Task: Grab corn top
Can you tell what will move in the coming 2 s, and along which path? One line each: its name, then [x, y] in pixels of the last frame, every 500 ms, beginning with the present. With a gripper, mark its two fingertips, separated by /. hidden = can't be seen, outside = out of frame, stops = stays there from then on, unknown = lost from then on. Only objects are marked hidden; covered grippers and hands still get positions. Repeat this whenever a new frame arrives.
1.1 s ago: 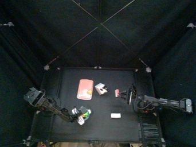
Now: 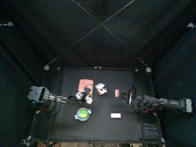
left gripper: [89, 98]/[84, 95] [91, 94]/[86, 91] stops

